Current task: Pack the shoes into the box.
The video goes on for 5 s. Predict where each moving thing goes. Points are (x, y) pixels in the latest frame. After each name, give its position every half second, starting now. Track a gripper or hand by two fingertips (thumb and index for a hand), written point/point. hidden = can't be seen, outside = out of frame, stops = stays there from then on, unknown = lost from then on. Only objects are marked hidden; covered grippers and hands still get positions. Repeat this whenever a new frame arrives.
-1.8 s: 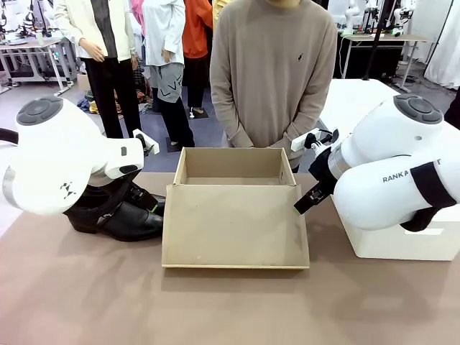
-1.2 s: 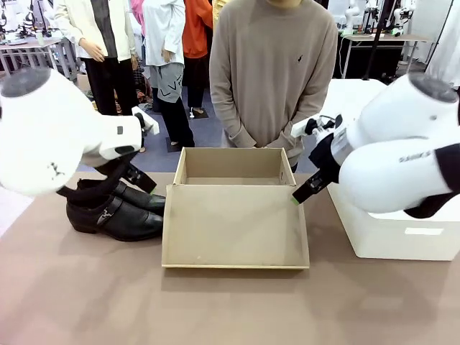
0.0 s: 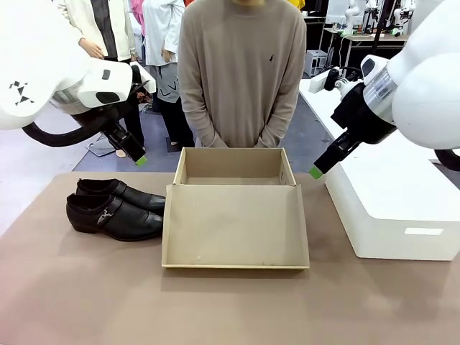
white tissue paper: (397, 180) (397, 180) (397, 180) (397, 180) (397, 180) (397, 180) (397, 179) (413, 146) (344, 83) (301, 122) (258, 162)
hand on the left: outside outside outside outside outside outside outside (239, 146)/(239, 156) (283, 99)/(309, 137) (249, 113)/(261, 150) (216, 126)/(213, 163)
hand on the right: outside outside outside outside outside (394, 151)/(408, 151) (397, 161)/(405, 159) (394, 83)/(402, 80) outside outside (270, 134)/(264, 139)
robot's left gripper: (141, 160)/(120, 140) (136, 148)/(126, 123) (130, 135)/(125, 111) (125, 131)/(121, 108) (121, 128)/(116, 103) (122, 129)/(117, 104) (119, 129)/(114, 103) (93, 121)/(98, 95) (76, 119)/(91, 98) (81, 127)/(95, 106) (81, 126)/(95, 105)
robot's right gripper: (336, 155)/(314, 174) (342, 135)/(325, 157) (344, 117)/(336, 138) (347, 114)/(341, 135) (347, 119)/(340, 139) stops

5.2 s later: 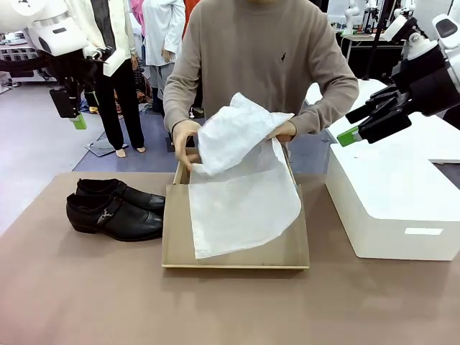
white tissue paper: (241, 178) (238, 171) (235, 175) (238, 193) (226, 198) (227, 201) (232, 206) (234, 207) stops
hand on the left: (202, 132)/(193, 168) (222, 79)/(223, 93) (233, 102)/(233, 112) (207, 163)/(192, 174) (184, 190)/(172, 194) (239, 204)/(229, 217) (289, 212)/(282, 232) (249, 187)/(240, 200) (218, 165)/(209, 174) (232, 162)/(224, 176) (261, 173)/(256, 194)
hand on the right: (270, 134)/(264, 139) (268, 146)/(262, 160) (267, 156)/(271, 169) (259, 152)/(275, 158) (278, 155)/(284, 162) (275, 159)/(282, 166) (273, 162)/(282, 168) (271, 164)/(280, 170) (265, 163)/(274, 170) (249, 155)/(256, 161) (253, 167)/(261, 174)
robot's left gripper: (82, 127)/(95, 106) (90, 142)/(100, 123) (95, 160)/(103, 143) (96, 170)/(105, 153) (97, 170)/(105, 153) (96, 173)/(104, 156) (98, 177)/(105, 161) (100, 183)/(105, 168) (101, 187)/(107, 172) (102, 191)/(109, 176) (103, 195)/(110, 180)

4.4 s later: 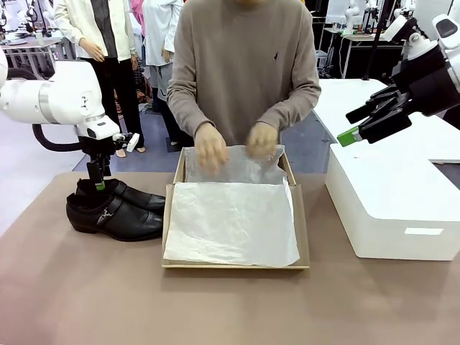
black leather shoe: (119, 199) (119, 199) (119, 199) (119, 200) (118, 198) (113, 188) (107, 174) (101, 159) (99, 145) (110, 142) (111, 142)
hand on the left: (226, 160)/(217, 172) (256, 171)/(250, 190) (285, 182)/(282, 208) (252, 160)/(251, 176) (218, 152)/(218, 160) (203, 154)/(202, 162) (191, 159)/(188, 166) (179, 165)/(175, 171) (179, 167)/(175, 173) (178, 165)/(174, 171) outside
hand on the right: (249, 152)/(255, 159) (252, 164)/(260, 172) (256, 176)/(264, 185) (262, 178)/(270, 185) (249, 142)/(255, 160) (268, 158)/(274, 165) (280, 163)/(285, 169) (287, 165)/(290, 170) (285, 160)/(287, 167) outside outside
robot's left gripper: (102, 190)/(108, 175) (103, 194)/(110, 179) (104, 196)/(110, 186) (106, 193)/(108, 190) (106, 192)/(107, 191) (99, 179)/(99, 178) (90, 162)/(90, 161) (86, 152)/(86, 151) (84, 138)/(84, 137) (95, 134)/(96, 133) (96, 135)/(97, 135)

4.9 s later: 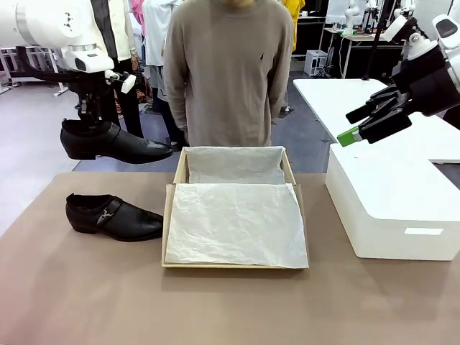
black leather shoe: (111, 142) (114, 143) (141, 136) (159, 137) (176, 139) (187, 139) (201, 140) (213, 144) (220, 152) (224, 156) (229, 163)
robot's left gripper: (96, 135)/(97, 135) (99, 136)/(99, 135) (126, 127)/(126, 127) (158, 130)/(158, 129) (170, 133)/(170, 133) (170, 134)/(170, 133) (181, 133)/(181, 132) (195, 135)/(195, 134) (203, 145)/(203, 144) (207, 149)/(207, 148) (212, 154)/(212, 154)

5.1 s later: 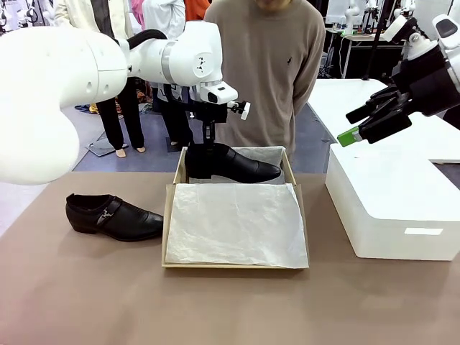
black leather shoe: (229, 164) (227, 170) (227, 171) (227, 174) (226, 180) stops
robot's left gripper: (211, 156)/(211, 155) (210, 162)/(210, 162) (210, 164)/(210, 164) (210, 165)/(210, 164) (212, 163)/(212, 157) (210, 152)/(210, 141) (212, 154)/(212, 143) (212, 154)/(212, 143) (209, 150)/(210, 139) (183, 138)/(186, 125) (142, 138)/(151, 122)

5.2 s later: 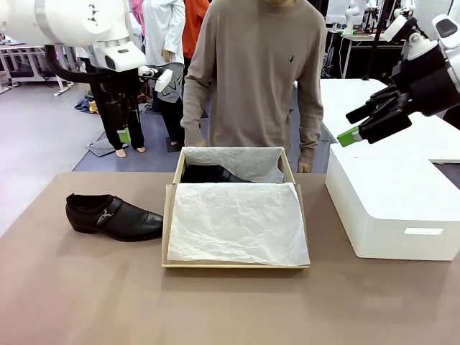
black leather shoe: (225, 183) (225, 183) (227, 179) (230, 170) stops
hand on the left: (206, 149)/(199, 156) (207, 150)/(200, 153) (211, 173)/(207, 183) (216, 166)/(208, 178) (213, 178)/(204, 183) (186, 135)/(173, 144) (197, 136)/(184, 148) (199, 137)/(190, 150) (216, 155)/(210, 171) (221, 171)/(206, 184) (216, 180)/(203, 188)
hand on the right: (300, 172)/(305, 176) (259, 131)/(263, 143) (237, 165)/(239, 181) (247, 165)/(245, 180) (242, 167)/(239, 180) (242, 158)/(242, 180) (262, 144)/(263, 150) (273, 144)/(272, 149) (266, 170)/(281, 172) (243, 164)/(255, 181) (237, 162)/(250, 184)
robot's left gripper: (128, 139)/(138, 122) (125, 144)/(134, 127) (125, 142)/(134, 125) (125, 142)/(134, 126) (103, 150)/(113, 132) (91, 172)/(102, 152) (91, 177)/(102, 156) (91, 177)/(102, 157) (92, 186)/(103, 167) (89, 197)/(100, 178) (91, 203)/(101, 185)

